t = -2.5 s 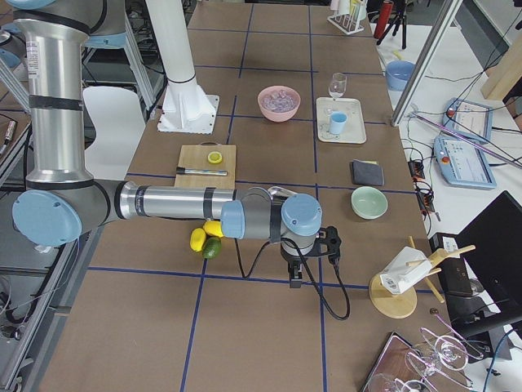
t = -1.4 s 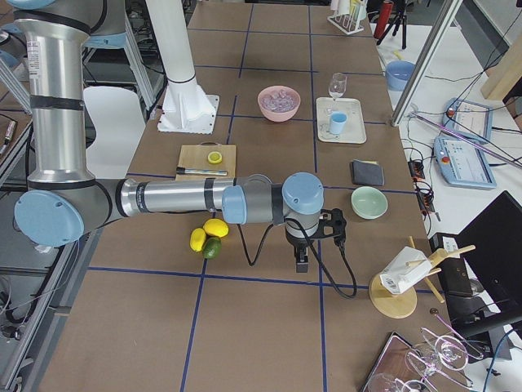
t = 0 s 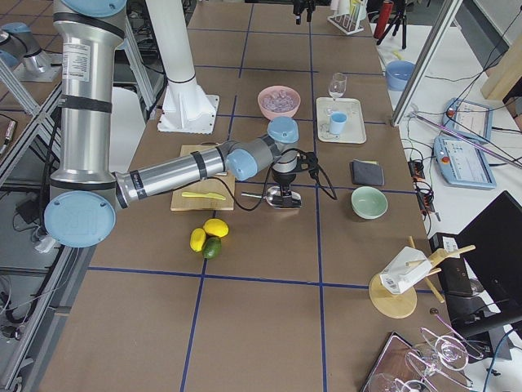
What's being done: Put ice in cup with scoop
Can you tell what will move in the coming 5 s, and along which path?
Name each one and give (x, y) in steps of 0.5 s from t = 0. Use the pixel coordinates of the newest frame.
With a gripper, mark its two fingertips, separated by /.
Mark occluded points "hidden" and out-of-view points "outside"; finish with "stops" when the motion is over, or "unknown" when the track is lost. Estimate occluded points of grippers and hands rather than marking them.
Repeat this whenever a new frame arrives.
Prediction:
metal scoop: (278, 198) (278, 198) (278, 198) (278, 198) (278, 198) (278, 198) (284, 188) (292, 175) (298, 164) (303, 153) (306, 142)
robot's left gripper: (309, 21)/(299, 24) (309, 23)/(298, 26) (304, 32)/(292, 33) (298, 52)/(283, 52) (293, 68)/(277, 67) stops
robot's right gripper: (284, 187)/(290, 208) (272, 182)/(271, 201) (262, 183)/(259, 202) (257, 183)/(254, 202) (252, 190)/(250, 206) (251, 194)/(250, 200) (248, 192)/(248, 196) (265, 171)/(265, 176) (285, 148)/(285, 153) (281, 159)/(283, 163) (285, 159)/(289, 161)

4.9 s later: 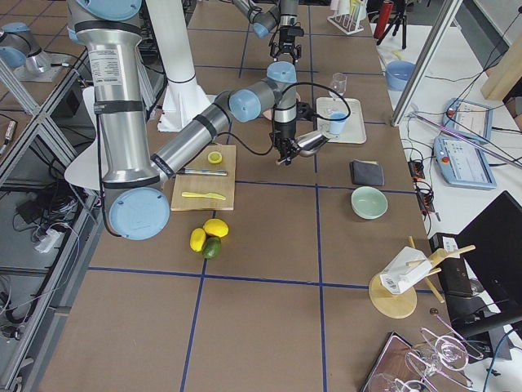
metal scoop: (307, 145) (303, 133) (300, 124) (296, 121) (291, 116) (288, 110) (287, 104) (285, 98) (284, 96) (282, 97) (280, 99)
robot's left gripper: (293, 68)/(277, 67) (294, 71)/(277, 71) (288, 85)/(272, 85) (284, 90)/(267, 90) (286, 92)/(269, 93) stops
robot's right gripper: (283, 164)/(286, 167) (289, 143)/(294, 145) (286, 134)/(291, 135) (284, 130)/(290, 130) (281, 124)/(286, 124) (278, 118)/(283, 119) (278, 112)/(283, 112) (277, 104)/(282, 104) (277, 99)/(282, 99) stops

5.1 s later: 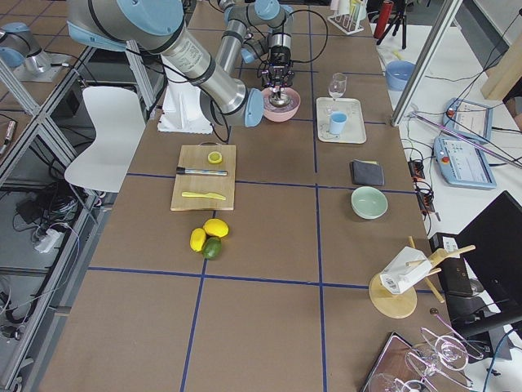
metal scoop: (280, 99) (278, 100) (277, 101) (277, 102) (277, 103) (277, 103) (277, 105) (276, 106) stops
robot's right gripper: (274, 98)/(279, 98) (272, 99)/(276, 100) (270, 100)/(275, 100) (270, 102)/(274, 102) (269, 104)/(274, 104) (271, 107)/(276, 107) (271, 115)/(276, 115) (272, 119)/(276, 119) (272, 122)/(277, 122) stops

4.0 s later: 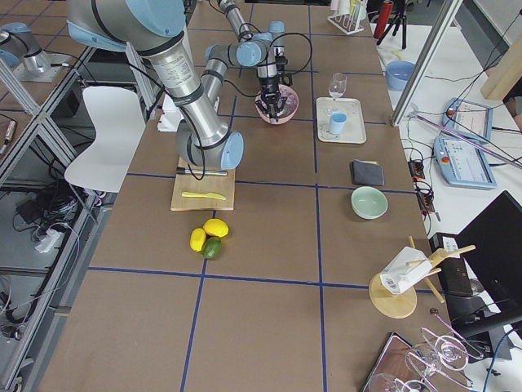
metal scoop: (275, 107) (274, 108) (274, 108) (274, 108) (275, 108) (280, 106) (289, 101) (299, 95) (310, 97) (318, 102) (323, 107)
robot's left gripper: (285, 95)/(268, 96) (286, 95)/(269, 96) (286, 95)/(269, 95) (286, 94)/(269, 95) (287, 94)/(270, 95) (287, 94)/(270, 95) (290, 90)/(273, 91) (294, 82)/(278, 84) (304, 65)/(288, 68) (315, 40)/(301, 45) (317, 16)/(306, 22)
robot's right gripper: (272, 122)/(277, 122) (273, 122)/(277, 121) (272, 124)/(276, 124) (271, 126)/(276, 126) (272, 125)/(276, 125) (275, 127)/(279, 127) (280, 124)/(284, 125) (288, 118)/(292, 119) (297, 119)/(301, 120) (303, 119)/(307, 121) (304, 122)/(308, 125)

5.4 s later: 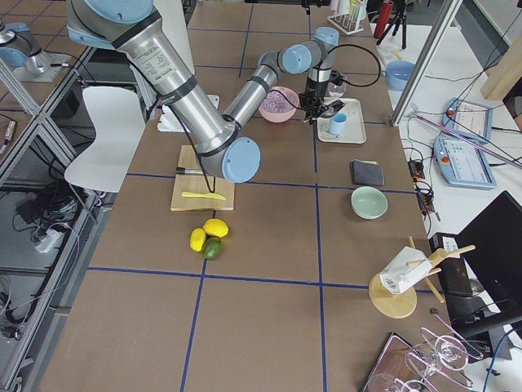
metal scoop: (328, 110) (328, 111) (327, 110) (325, 108) (323, 105) (321, 102) (321, 100) (323, 107) (325, 114) (317, 130) (306, 150)
robot's right gripper: (307, 121)/(310, 124) (310, 118)/(313, 121) (305, 114)/(308, 117) (304, 110)/(306, 112) (300, 108)/(302, 110) (301, 102)/(304, 104) (300, 96)/(303, 99) (300, 96)/(302, 98) (302, 104)/(305, 107) (295, 130)/(297, 133) (276, 150)/(278, 154)

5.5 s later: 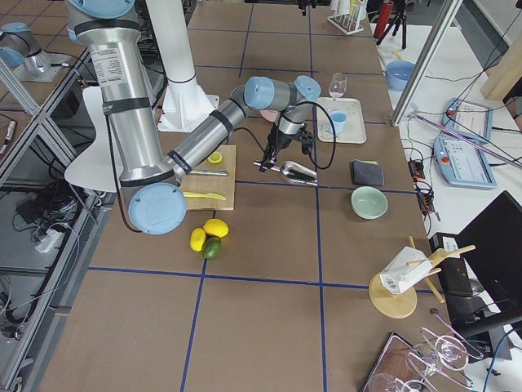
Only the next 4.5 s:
metal scoop: (293, 172) (285, 185) (277, 199) (273, 206) stops
robot's left gripper: (313, 9)/(304, 16) (313, 9)/(304, 17) (316, 8)/(307, 16) (316, 8)/(307, 16) (316, 8)/(307, 16) (316, 8)/(307, 16) (311, 8)/(304, 16) (302, 0)/(297, 7) outside outside
robot's right gripper: (261, 168)/(260, 172) (251, 188)/(250, 192) (245, 199)/(245, 203) (244, 201)/(243, 205) (244, 199)/(243, 208) (258, 187)/(256, 206) (273, 194)/(276, 216) (277, 225)/(283, 250) (286, 240)/(293, 266) (287, 247)/(293, 274)

